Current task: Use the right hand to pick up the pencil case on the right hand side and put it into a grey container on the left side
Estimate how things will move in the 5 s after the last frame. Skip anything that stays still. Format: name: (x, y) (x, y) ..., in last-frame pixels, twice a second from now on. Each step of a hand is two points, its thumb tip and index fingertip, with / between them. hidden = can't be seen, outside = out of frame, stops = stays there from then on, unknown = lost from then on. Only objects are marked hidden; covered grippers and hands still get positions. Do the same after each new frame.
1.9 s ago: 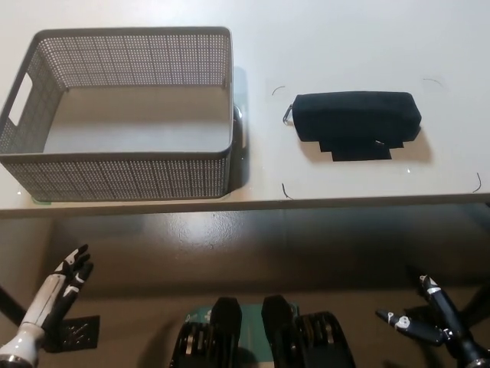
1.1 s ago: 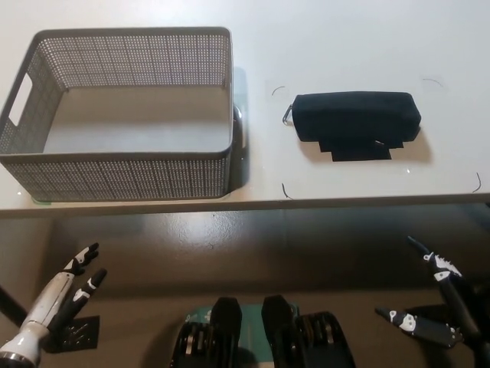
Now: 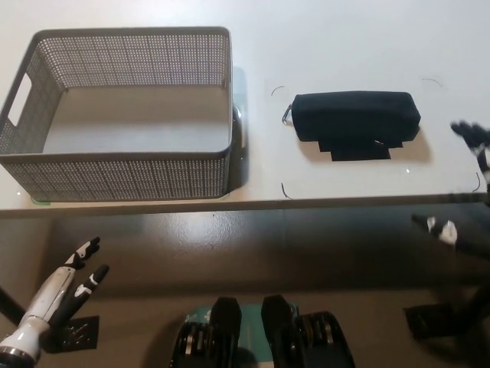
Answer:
left hand: (106, 267)/(98, 238) (108, 270)/(99, 241) (109, 281)/(99, 251) (109, 287)/(100, 258) (112, 288)/(102, 259) (115, 289)/(105, 260) (116, 290)/(106, 260) (116, 290)/(106, 260) (115, 289)/(106, 258) (114, 287)/(106, 256) (114, 285)/(106, 254)
right hand: (413, 218)/(452, 126) (370, 149)/(387, 60) (341, 131)/(346, 54) (339, 121)/(344, 58) (336, 111)/(342, 54) (313, 130)/(319, 80) (310, 136)/(316, 91) (312, 138)/(317, 94) (313, 138)/(318, 94) (314, 135)/(319, 94) (318, 130)/(320, 93)

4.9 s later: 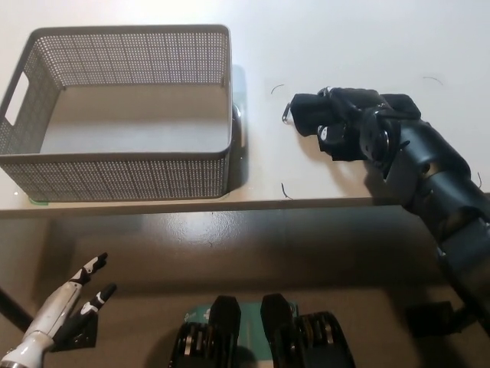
black pencil case: (356, 116) (356, 113) (355, 113) (339, 104) (318, 79) (257, 55) (185, 51) (156, 73) (149, 125) (148, 136) (148, 136)
left hand: (114, 285)/(106, 254) (114, 285)/(106, 254) (115, 285)/(106, 254) (115, 286)/(106, 255) (115, 288)/(106, 258) (117, 292)/(108, 261) (122, 296)/(113, 265) (126, 297)/(117, 265) (127, 296)/(118, 263) (128, 298)/(118, 266) (128, 301)/(118, 270)
right hand: (318, 131)/(319, 94) (318, 125)/(321, 88) (317, 116)/(320, 81) (300, 85)/(296, 50) (280, 53)/(271, 18) (219, 26)/(209, 3) (145, 21)/(131, 0) (114, 35)/(98, 0) (115, 62)/(121, 0) (165, 47)/(200, 0) (249, 49)/(296, 0)

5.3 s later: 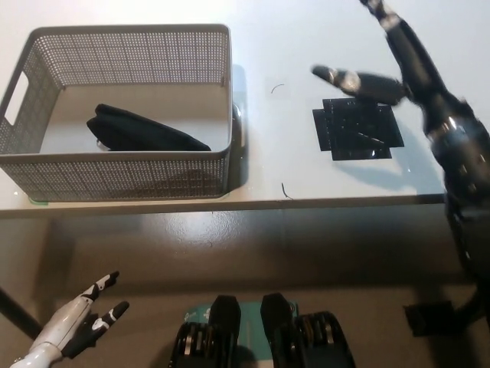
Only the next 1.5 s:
left hand: (127, 304)/(118, 273) (124, 304)/(115, 275) (120, 305)/(111, 276) (110, 322)/(100, 294)
right hand: (313, 70)/(358, 0) (367, 210)/(403, 136) (382, 306)/(414, 255) (373, 340)/(400, 299)

